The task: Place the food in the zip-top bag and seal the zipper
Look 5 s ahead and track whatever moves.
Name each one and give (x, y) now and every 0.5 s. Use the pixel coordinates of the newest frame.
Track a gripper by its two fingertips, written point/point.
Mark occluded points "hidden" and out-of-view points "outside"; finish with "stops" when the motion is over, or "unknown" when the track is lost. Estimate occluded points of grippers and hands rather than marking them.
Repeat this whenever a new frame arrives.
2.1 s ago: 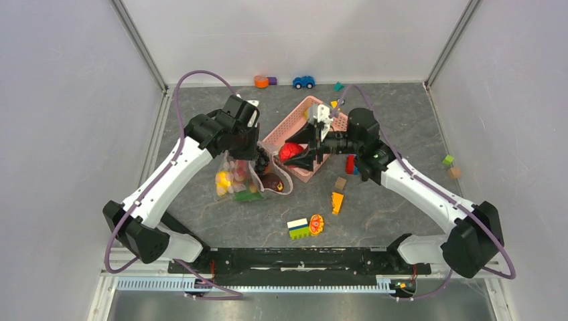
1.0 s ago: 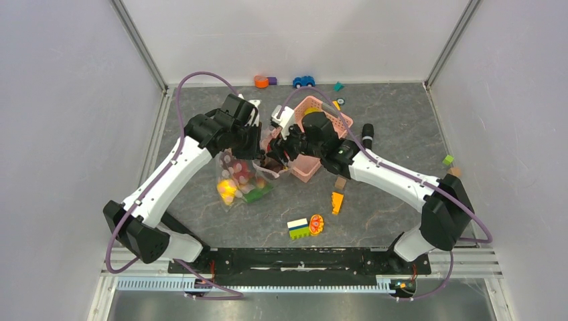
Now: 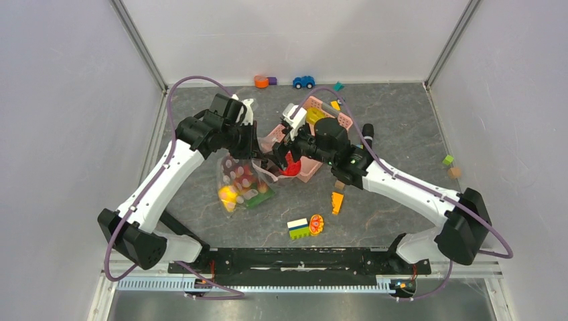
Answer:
clear zip-top bag with toy food: (250, 174) (251, 174) (251, 174) (250, 176) (249, 175) (251, 171) (258, 164) (257, 164) (254, 166) (248, 171) (247, 172)
red toy apple: (290, 164) (288, 163) (285, 165) (279, 172) (274, 168) (269, 162) (259, 152) (253, 156) (251, 160) (246, 167) (245, 170)
left gripper: (252, 159)/(256, 158) (250, 158)/(254, 157) (248, 157)/(252, 156) (248, 157)/(251, 156) (246, 156)/(250, 155) (245, 155)/(249, 155) (231, 154)/(234, 152) (228, 153)/(230, 151) (227, 153)/(233, 149) (222, 153)/(226, 150) (222, 153)/(224, 149)
right gripper: (276, 155)/(288, 171) (287, 154)/(300, 173) (294, 153)/(307, 175) (287, 156)/(300, 178) (290, 162)/(301, 185) (290, 157)/(295, 167) (283, 139)/(287, 143) (275, 142)/(279, 146) (272, 146)/(279, 150) (270, 151)/(287, 162) (291, 122)/(306, 137)

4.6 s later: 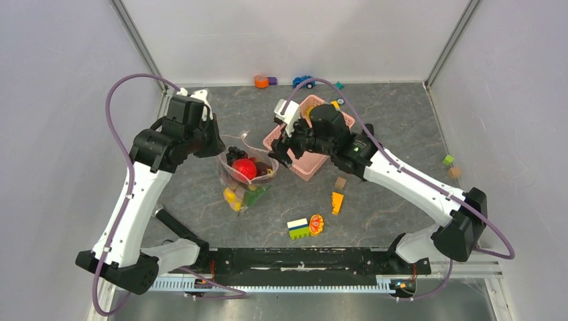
yellow toy starfruit: (315, 116) (315, 116) hidden hidden hidden (304, 98) (273, 135) (251, 157) (248, 152) hidden hidden
left gripper: (221, 153)/(224, 150) (222, 153)/(225, 149) (223, 150)/(226, 146) (223, 148)/(227, 145) (225, 147)/(228, 145) (226, 147)/(229, 145) (227, 147)/(230, 145) (228, 148)/(231, 145) (231, 148)/(234, 146) stops
right gripper: (270, 153)/(289, 166) (300, 109)/(313, 125) (292, 125)/(312, 137) (295, 124)/(311, 132) (300, 114)/(313, 123) (303, 102)/(310, 113) (278, 126)/(273, 146) (254, 148)/(253, 167) (250, 149)/(250, 163) (242, 153)/(244, 165) (252, 153)/(254, 172)

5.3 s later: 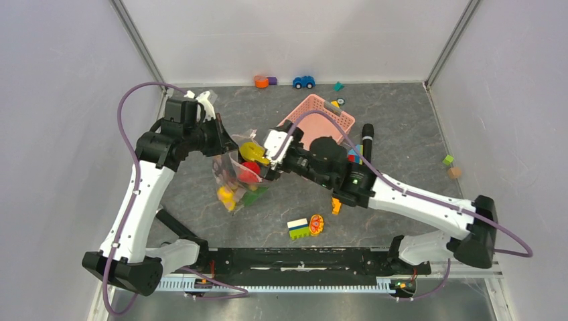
clear zip-top bag with toy food: (241, 172) (247, 174) (249, 177) (251, 178) (256, 171) (256, 167) (253, 164) (254, 173) stops
red toy apple: (249, 172) (249, 177) (253, 184) (258, 184) (265, 175) (266, 168) (264, 162) (262, 175) (268, 176) (270, 171) (273, 169)
yellow toy starfruit: (254, 153) (255, 158) (259, 163) (263, 165) (264, 154) (255, 149) (248, 148) (245, 165) (247, 172) (250, 167) (252, 167)
left gripper: (235, 149)/(238, 146) (237, 154)/(239, 152) (242, 160)/(245, 157) (247, 160)/(250, 158) (250, 157)/(259, 150) (224, 157)/(231, 143) (224, 172)/(227, 156) (230, 181)/(242, 164) (227, 195)/(244, 174) (232, 192)/(247, 178) (238, 182)/(243, 177)
right gripper: (264, 153)/(264, 179) (283, 177)/(294, 197) (281, 181)/(292, 199) (286, 177)/(290, 184) (287, 155)/(290, 159) (277, 137)/(280, 140) (265, 131)/(268, 134) (256, 144)/(258, 147) (254, 142)/(256, 145) (257, 139)/(258, 142) (257, 140)/(260, 142)

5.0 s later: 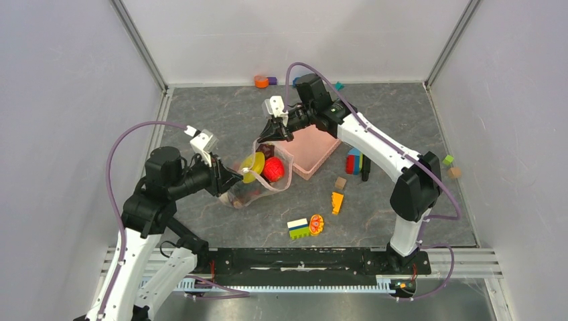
yellow toy starfruit: (252, 167) (254, 171) (253, 172) (253, 174) (252, 176) (252, 178) (252, 179) (252, 179) (253, 179) (256, 180) (257, 182)
left gripper: (238, 182)/(243, 176) (244, 178)/(248, 175) (241, 175)/(243, 172) (240, 175)/(242, 172) (239, 175)/(242, 173) (238, 175)/(241, 173) (238, 176)/(240, 173) (237, 176)/(239, 173) (229, 180)/(234, 170) (217, 187)/(229, 166) (236, 195)/(254, 181)
right gripper: (257, 140)/(260, 142) (259, 148)/(263, 150) (263, 140)/(271, 160) (257, 148)/(265, 165) (252, 157)/(257, 170) (246, 165)/(250, 174) (242, 171)/(244, 177) (241, 172)/(243, 176) (246, 171)/(247, 175) (254, 170)/(256, 174) (254, 173)/(256, 176)

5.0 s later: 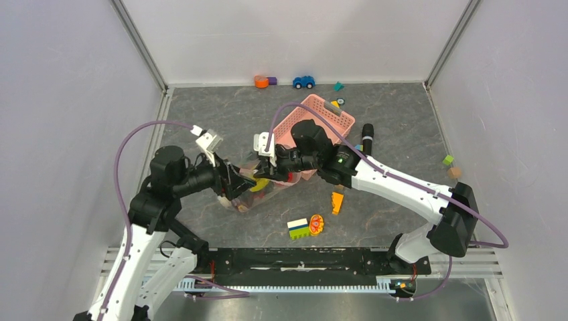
clear zip-top bag with toy food: (257, 182) (257, 184) (256, 184) (256, 183) (257, 181) (257, 179) (258, 178) (261, 178) (266, 177) (276, 173) (276, 176)
red toy apple: (284, 173) (281, 171) (281, 176) (281, 175) (281, 173) (281, 171) (280, 170) (284, 169) (291, 167) (301, 168) (296, 176)
yellow toy starfruit: (257, 183) (260, 183) (255, 181) (255, 175) (254, 171) (254, 168) (255, 165) (259, 165) (267, 163) (277, 158) (272, 165)
left gripper: (238, 196)/(257, 183) (250, 181)/(254, 178) (244, 175)/(246, 172) (239, 170)/(242, 167) (236, 168)/(239, 165) (233, 166)/(235, 163) (232, 165)/(234, 162) (232, 166)/(234, 163) (231, 171)/(236, 164) (235, 178)/(241, 158) (266, 162)/(257, 147)
right gripper: (254, 173)/(257, 176) (254, 174)/(257, 176) (254, 172)/(257, 174) (259, 166)/(261, 169) (263, 163)/(265, 166) (267, 159)/(269, 162) (272, 157)/(274, 161) (278, 157)/(280, 160) (287, 156)/(288, 160) (293, 155)/(295, 158) (291, 160)/(293, 163)

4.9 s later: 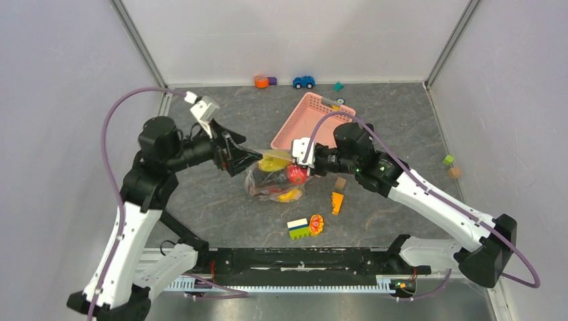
clear zip-top bag with toy food: (276, 175) (275, 180) (273, 182) (273, 181) (272, 179) (269, 178) (268, 178) (268, 178) (266, 181) (257, 178) (247, 182)
red toy apple: (297, 174) (294, 181) (295, 179) (296, 173) (296, 168) (293, 164) (290, 163) (290, 163) (285, 166) (270, 155) (244, 144)
yellow toy starfruit: (274, 162) (266, 174) (266, 176) (268, 177) (269, 175) (267, 173) (265, 173) (264, 173) (260, 175) (250, 169) hidden
left gripper: (263, 156)/(246, 138) (277, 182)/(289, 173) (279, 179)/(287, 175) (277, 172)/(282, 168) (276, 167)/(280, 164) (273, 164)/(277, 162) (271, 164)/(274, 161) (270, 164)/(273, 161) (266, 166)/(269, 163) (251, 159)/(255, 157) (240, 158)/(244, 156)
right gripper: (292, 158)/(294, 161) (289, 166)/(291, 169) (287, 165)/(288, 169) (290, 161)/(292, 165) (295, 156)/(296, 160) (299, 151)/(301, 154) (303, 147)/(305, 151) (305, 146)/(307, 151) (318, 147)/(319, 162) (327, 147)/(328, 163) (329, 145)/(330, 158)

